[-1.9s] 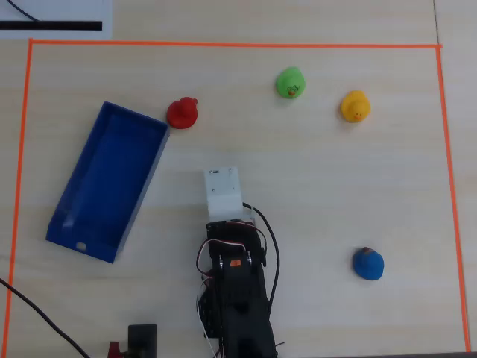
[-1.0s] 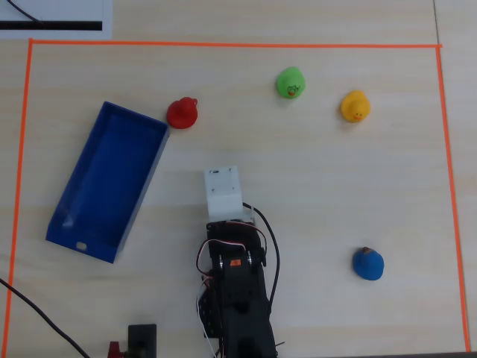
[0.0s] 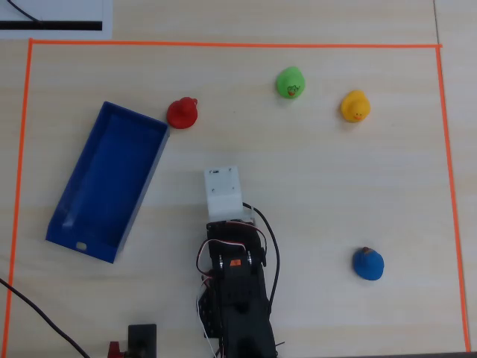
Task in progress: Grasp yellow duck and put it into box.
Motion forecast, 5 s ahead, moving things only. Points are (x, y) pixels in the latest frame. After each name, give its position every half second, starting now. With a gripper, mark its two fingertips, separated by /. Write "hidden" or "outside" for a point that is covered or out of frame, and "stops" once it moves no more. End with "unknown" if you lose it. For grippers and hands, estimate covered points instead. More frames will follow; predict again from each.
gripper: (230, 224)/(230, 224) (230, 224)/(230, 224) (230, 224)/(230, 224) (230, 224)/(230, 224) (237, 187)/(237, 187) (275, 149)/(275, 149) (343, 141)/(343, 141) (360, 130)/(353, 123) (364, 111)/(355, 103) (361, 108)/(350, 98) (359, 108)/(356, 105)

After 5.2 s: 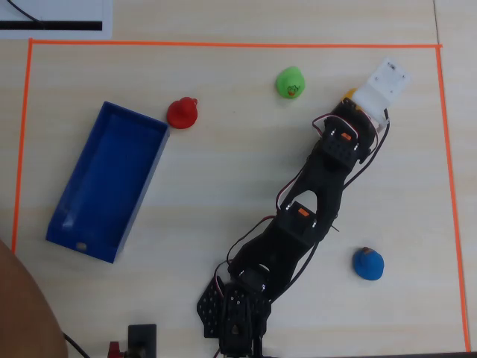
yellow rubber duck: (356, 104) (277, 139) (198, 174) hidden hidden hidden (114, 174) stops
gripper: (359, 111)/(355, 108) (306, 133)/(302, 131) (206, 184)/(201, 183) (128, 189)/(122, 190) (106, 171)/(101, 171) (122, 161)/(98, 163) (171, 155)/(171, 155) (224, 201)/(224, 201) (227, 222)/(227, 222) stops

